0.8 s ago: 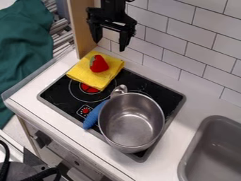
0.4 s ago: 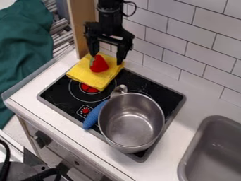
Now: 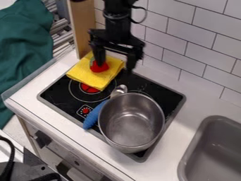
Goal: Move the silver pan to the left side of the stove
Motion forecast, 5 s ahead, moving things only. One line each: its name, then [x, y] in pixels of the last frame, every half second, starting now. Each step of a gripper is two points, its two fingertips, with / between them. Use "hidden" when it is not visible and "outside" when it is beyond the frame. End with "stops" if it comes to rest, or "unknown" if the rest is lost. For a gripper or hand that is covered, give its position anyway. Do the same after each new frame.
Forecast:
silver pan: [131, 122] [131, 122] [131, 122] [127, 113] [122, 104] [117, 94] [99, 92] [77, 92] [56, 92] [54, 94] [53, 94]
black robot gripper: [100, 66]/[129, 74] [118, 99]/[150, 110] [134, 128]/[167, 140] [135, 122]/[159, 130] [136, 116]/[152, 121] [138, 110]/[144, 112] [121, 106]/[125, 108] [99, 104]/[103, 106] [77, 101]/[81, 103] [72, 91]/[83, 96] [76, 75]/[102, 85]

